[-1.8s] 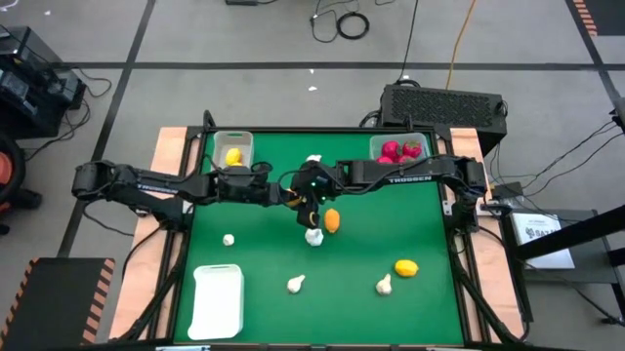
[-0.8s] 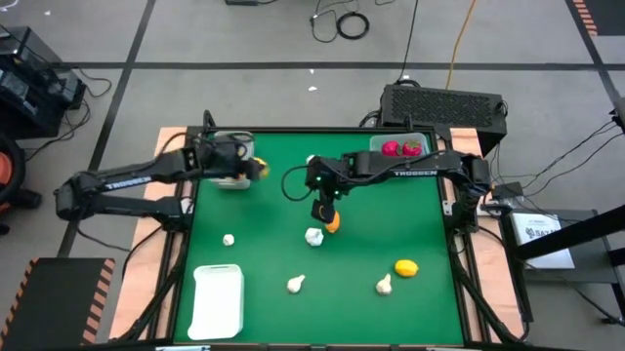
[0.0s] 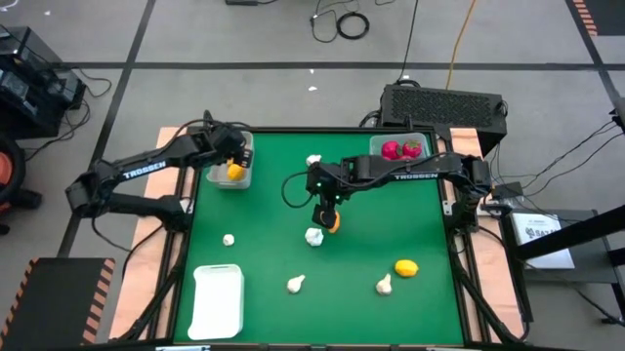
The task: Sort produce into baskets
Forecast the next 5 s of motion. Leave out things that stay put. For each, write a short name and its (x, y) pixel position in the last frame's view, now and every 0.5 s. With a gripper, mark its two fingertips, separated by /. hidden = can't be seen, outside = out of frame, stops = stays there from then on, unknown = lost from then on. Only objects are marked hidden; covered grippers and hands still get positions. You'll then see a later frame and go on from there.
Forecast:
yellow lemon: (406, 268) (406, 268) (406, 268) (406, 268) (406, 268) (404, 267) (392, 261) (366, 242) (284, 174) (246, 148) (237, 149)
robot's left gripper: (225, 146)/(240, 151) (229, 151)/(244, 156) (277, 173)/(286, 182) (298, 191)/(305, 201) (300, 191)/(307, 202) (300, 192)/(307, 201) (300, 192)/(307, 201) (271, 185)/(281, 194) (210, 179)/(226, 185) (204, 181)/(220, 188) (205, 182)/(221, 188)
robot's right gripper: (316, 212)/(322, 195) (320, 213)/(327, 196) (359, 232)/(367, 214) (401, 268)/(406, 247) (407, 282)/(414, 262) (408, 279)/(415, 259) (409, 271)/(412, 257) (368, 233)/(371, 220) (273, 168)/(278, 157) (232, 152)/(238, 145) (231, 156)/(238, 147)

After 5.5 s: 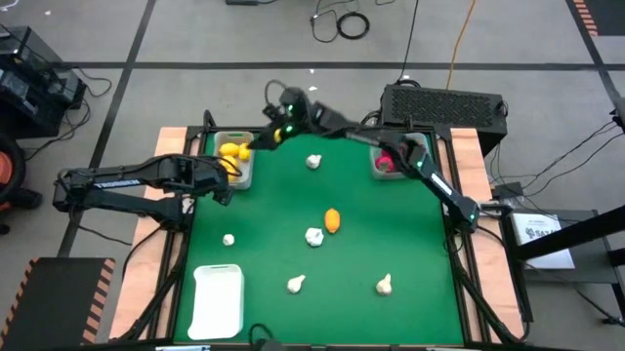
orange-yellow lemon: (332, 220) (332, 220) (332, 220) (332, 220) (332, 220) hidden hidden hidden hidden hidden (236, 159)
robot's left gripper: (208, 182)/(224, 190) (264, 180)/(272, 192) (317, 201)/(324, 214) (330, 207)/(341, 218) (322, 204)/(338, 210) (326, 215)/(341, 220) (326, 221)/(341, 227) (326, 221)/(339, 227) (310, 194)/(321, 202) (237, 132)/(249, 142) (220, 150)/(232, 157)
robot's right gripper: (245, 147)/(250, 143) (327, 161)/(336, 151) (358, 179)/(370, 165) (380, 208)/(391, 193) (387, 215)/(390, 196) (383, 208)/(383, 188) (384, 209)/(382, 190) (381, 203)/(380, 184) (365, 202)/(367, 183) (337, 201)/(344, 186) (318, 218)/(327, 204)

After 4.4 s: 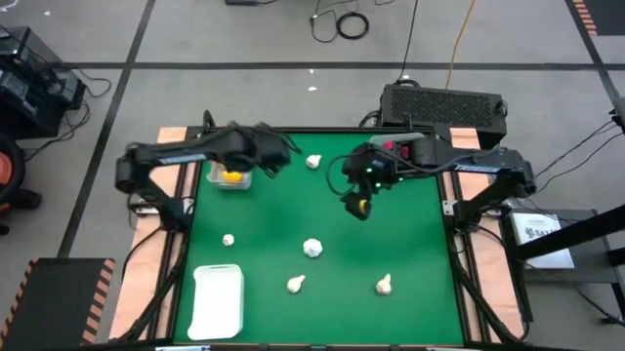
robot's left gripper: (251, 139)/(263, 149) (219, 145)/(231, 152) (225, 150)/(238, 157) (224, 155)/(242, 162) (227, 178)/(244, 186) (222, 218)/(239, 230) (219, 235)/(234, 248) (220, 238)/(234, 251) (224, 233)/(237, 247) (228, 237)/(237, 248) (229, 238)/(235, 246)
robot's right gripper: (342, 200)/(348, 183) (320, 215)/(329, 201) (319, 221)/(327, 206) (326, 222)/(332, 206) (321, 217)/(326, 201) (320, 217)/(324, 200) (321, 217)/(324, 200) (321, 215)/(324, 198) (314, 212)/(317, 195) stops

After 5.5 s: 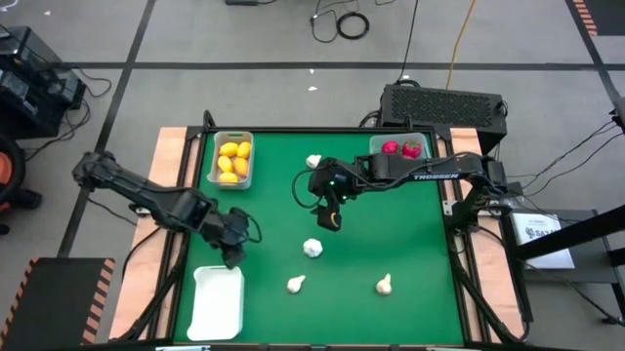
large white garlic bulb: (312, 248) (312, 248) (312, 248) (312, 248) (312, 248) (312, 248) (312, 248) (312, 248) (302, 246) (245, 264) (219, 291)
robot's left gripper: (236, 249)/(241, 257) (214, 287)/(217, 297) (214, 288)/(217, 304) (244, 272)/(244, 290) (299, 229)/(298, 246) (316, 240)/(313, 257) (317, 241)/(313, 257) (315, 246)/(314, 252) (304, 244)/(304, 245) (249, 259)/(249, 259) (218, 289)/(218, 289)
robot's right gripper: (311, 212)/(314, 194) (311, 212)/(314, 194) (309, 211)/(311, 193) (319, 214)/(322, 196) (354, 223)/(358, 206) (367, 217)/(371, 199) (365, 216)/(369, 197) (365, 216)/(368, 197) (357, 214)/(361, 196) (329, 207)/(332, 188) (306, 197)/(309, 178)

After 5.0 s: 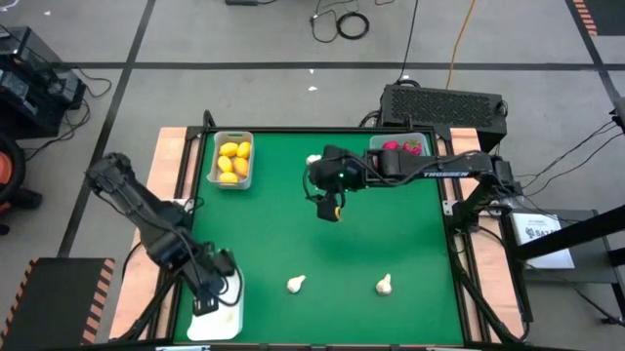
large white garlic bulb: (219, 291) (213, 302) (208, 313) (206, 318) stops
robot's left gripper: (218, 289)/(218, 289) (220, 287)/(221, 294) (225, 278)/(227, 293) (265, 255)/(263, 270) (299, 270)/(301, 283) (301, 277)/(302, 291) (298, 274)/(299, 288) (296, 275)/(296, 289) (294, 271)/(295, 286) (296, 273)/(296, 286) (286, 279)/(286, 290)
robot's right gripper: (306, 197)/(309, 178) (306, 195)/(309, 177) (307, 196)/(310, 177) (338, 206)/(342, 189) (363, 222)/(363, 204) (371, 226)/(369, 208) (363, 223)/(362, 205) stops

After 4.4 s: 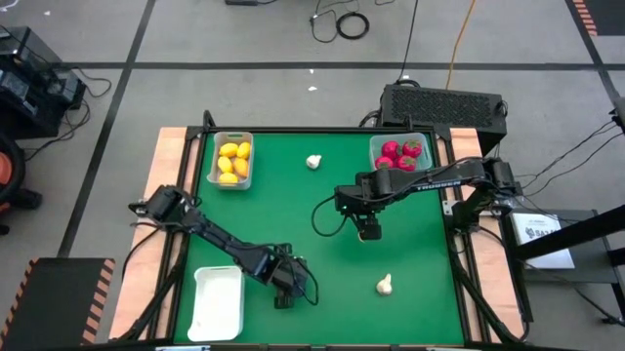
robot's left gripper: (295, 272)/(296, 286) (290, 278)/(290, 289) (252, 289)/(253, 301) (225, 295)/(227, 307) (219, 284)/(222, 298) (229, 275)/(236, 294) (267, 222)/(271, 239) (293, 154)/(304, 161) (304, 155)/(315, 160) (309, 155)/(320, 162) (308, 157)/(319, 164)
robot's right gripper: (362, 220)/(361, 203) (361, 220)/(360, 203) (355, 220)/(354, 203) (348, 220)/(347, 202) (348, 220)/(347, 202) (348, 220)/(347, 202) (360, 217)/(363, 200) (386, 227)/(392, 210) (388, 230)/(397, 215) stops

